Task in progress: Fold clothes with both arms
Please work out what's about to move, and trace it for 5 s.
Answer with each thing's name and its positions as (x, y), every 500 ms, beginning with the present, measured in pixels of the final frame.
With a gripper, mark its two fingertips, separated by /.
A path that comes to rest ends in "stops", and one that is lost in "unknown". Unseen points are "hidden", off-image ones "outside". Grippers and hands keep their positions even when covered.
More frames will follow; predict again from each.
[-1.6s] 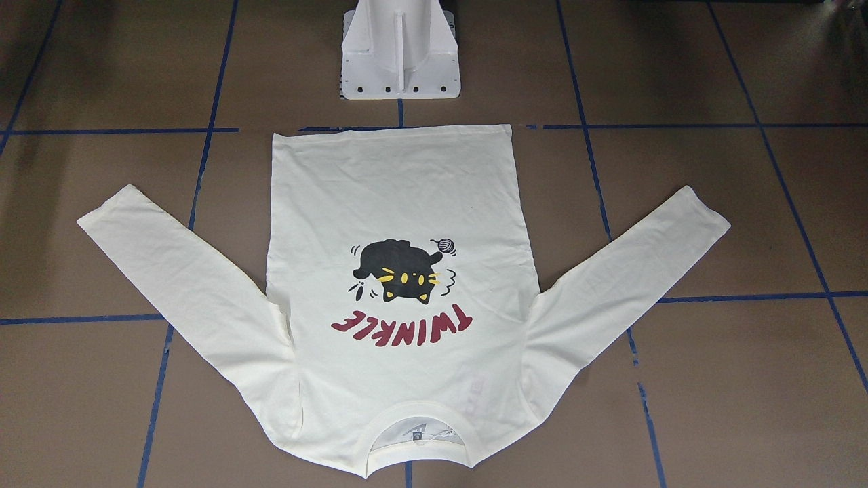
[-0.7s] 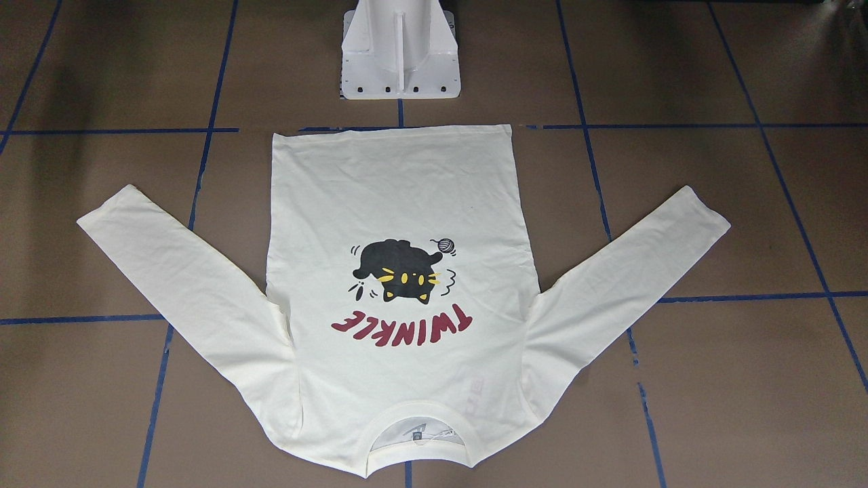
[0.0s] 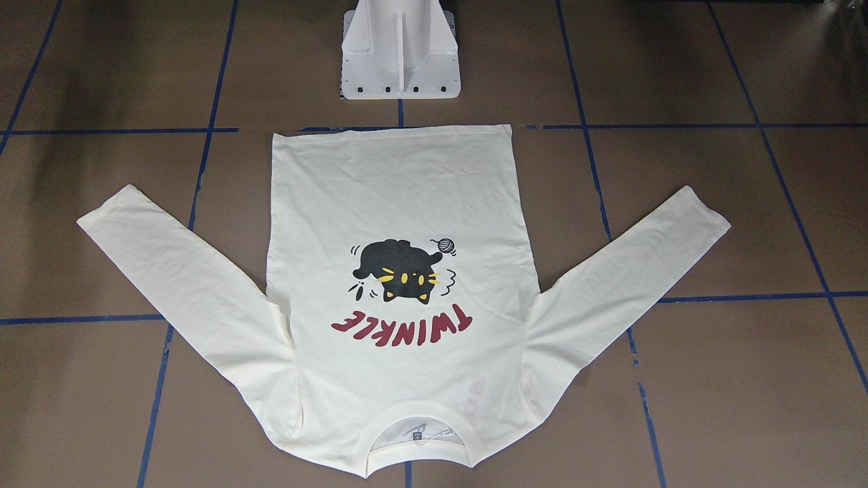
robot's right gripper: outside (47, 210)/outside (91, 207)/(53, 211) (101, 213)/(70, 215) (103, 217)/(77, 219) (103, 218)/(78, 220) (100, 219)/(78, 221) (99, 220)/(77, 222) (98, 221)/(79, 222) (96, 219)/(96, 219) (102, 222)/(101, 222)

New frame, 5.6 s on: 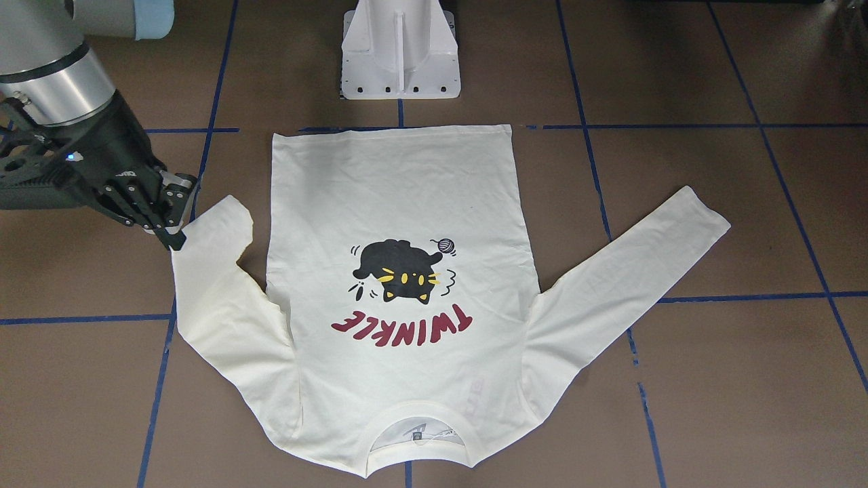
white long-sleeved cat shirt: (412, 297) (420, 297) (428, 297) stops
robot's left gripper: outside outside outside outside outside outside (836, 226)/(785, 193) (764, 215)/(722, 187) (728, 210)/(690, 183) (711, 209)/(676, 183) (703, 210)/(678, 191)
robot's right gripper: (175, 245)/(175, 245) (309, 267)/(309, 267) (437, 276)/(437, 276) (505, 292)/(501, 292) (541, 293)/(487, 286) (472, 312)/(406, 305) (263, 320)/(192, 327) (109, 277)/(36, 293) (68, 251)/outside (62, 248)/outside (58, 245)/outside

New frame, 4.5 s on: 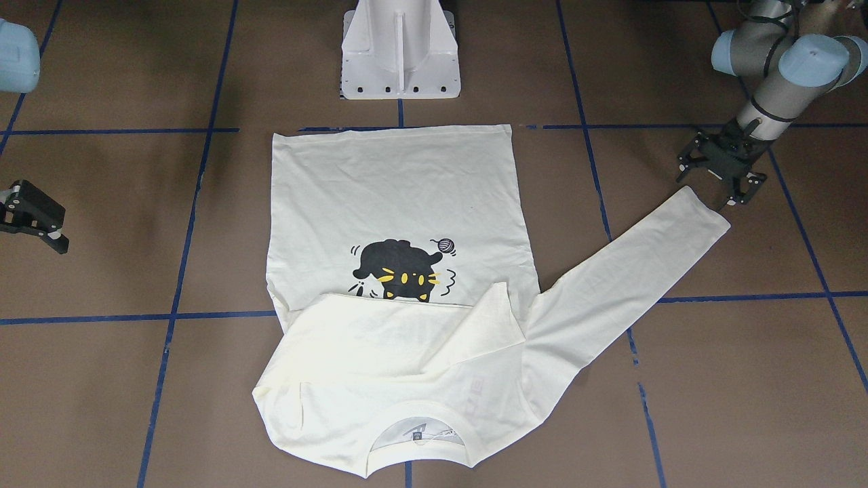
white long-sleeved cat shirt: (434, 297) (434, 297) (434, 297) (432, 300) (426, 300) (414, 298) (405, 297) stops
robot's left gripper: (711, 209)/(676, 183) (703, 210)/(678, 191) (694, 212)/(693, 211) (720, 260)/(718, 259) (664, 316)/(662, 315) (455, 312)/(453, 312) (360, 289)/(358, 289) (334, 279)/(302, 272) (367, 288)/(311, 269) (512, 315)/(454, 288) (702, 344)/(636, 310)
robot's right gripper: (62, 248)/outside (58, 245)/outside (58, 245)/outside (56, 246)/outside (55, 247)/outside (51, 248)/outside (47, 248)/outside (45, 251)/outside (66, 247)/outside (186, 244)/(117, 274) (307, 258)/(245, 282)

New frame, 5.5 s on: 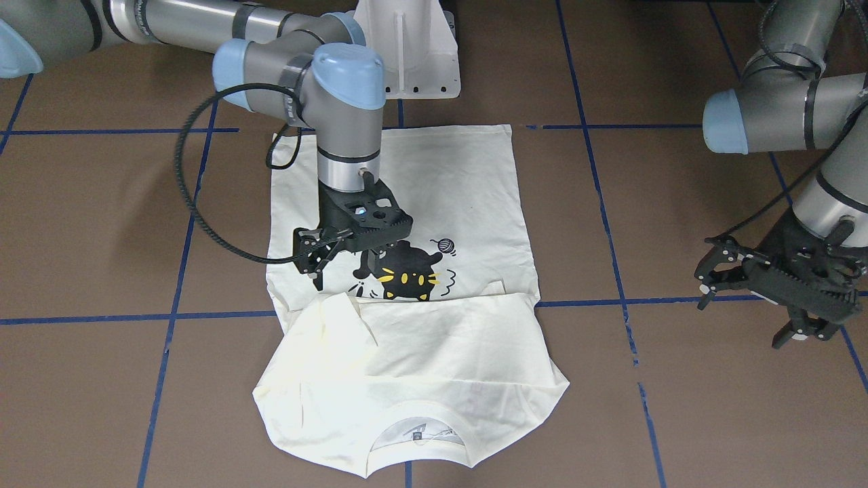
robot's left gripper: (771, 343)/(703, 307) (774, 342)/(706, 306) (774, 342)/(705, 306) (773, 341)/(704, 306) (773, 341)/(704, 306) (771, 340)/(703, 306) (767, 334)/(700, 301) (725, 283)/(663, 258) (615, 202)/(563, 185) (528, 146)/(484, 136) (512, 126)/(487, 125)
robot's right gripper: (369, 271)/(318, 287) (380, 294)/(340, 306) (365, 304)/(330, 315) (354, 305)/(322, 315) (338, 318)/(318, 325) (292, 334)/(288, 335) (284, 337)/(247, 347) (296, 292)/(237, 310) (278, 212)/(225, 225) (269, 153)/(226, 161) (274, 130)/(237, 133)

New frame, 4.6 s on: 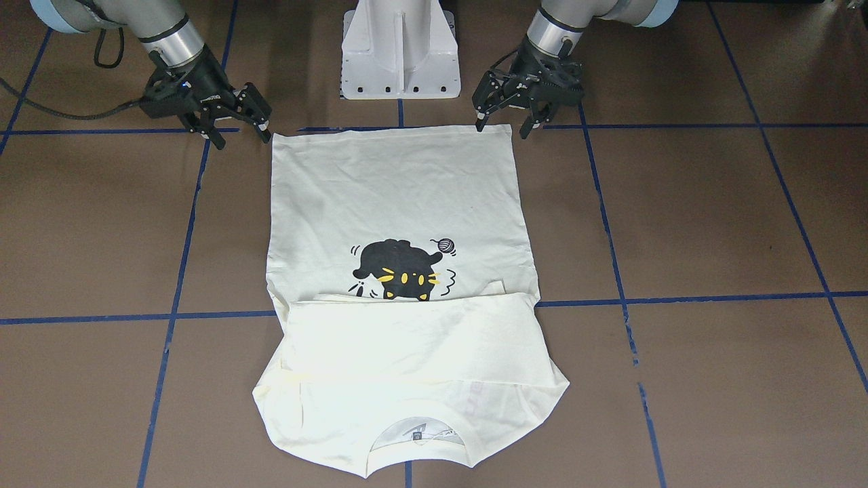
robot's left gripper: (520, 136)/(479, 129) (514, 124)/(490, 124) (512, 121)/(491, 122) (512, 122)/(493, 123) (512, 124)/(494, 125) (511, 126)/(494, 127) (511, 126)/(494, 127) (512, 128)/(495, 129) (510, 129)/(498, 130) stops
robot's right gripper: (268, 141)/(227, 147) (275, 129)/(238, 131) stops

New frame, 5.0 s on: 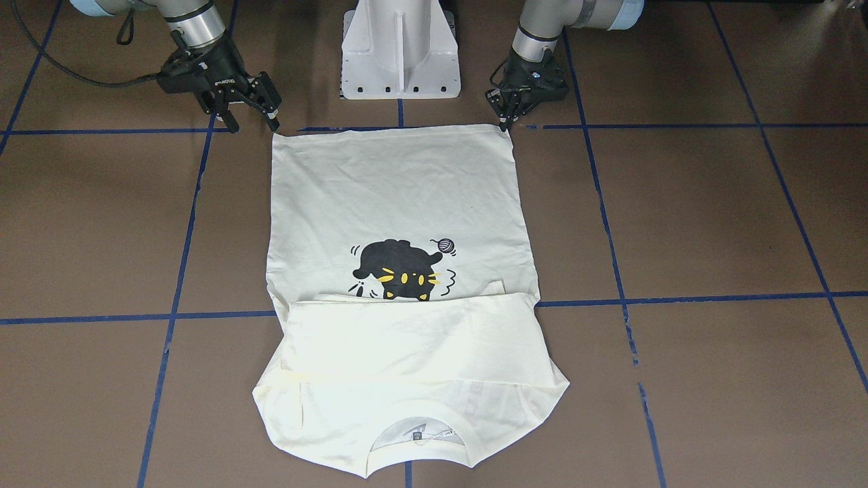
white long-sleeved cat shirt: (404, 297) (404, 297) (404, 297) (404, 297) (404, 297) (402, 292) (399, 286) (395, 254) (389, 188) (390, 219) (391, 248)
robot's left gripper: (503, 130)/(503, 130) (498, 133)/(497, 133) (495, 136)/(494, 136) (496, 138)/(495, 138) (496, 138)/(495, 138) (496, 138)/(495, 138) (494, 133)/(494, 133) (500, 53)/(499, 53) (520, 18)/(519, 18) (528, 120)/(527, 120) (532, 230)/(531, 230)
robot's right gripper: (276, 130)/(238, 132) (282, 130)/(250, 129) (296, 144)/(266, 140) (294, 148)/(267, 144) (293, 146)/(270, 143) (285, 145)/(279, 144) (276, 128)/(275, 128) (265, 53)/(264, 52) (252, 18)/(250, 18) (245, 76)/(244, 75) (270, 199)/(269, 199)

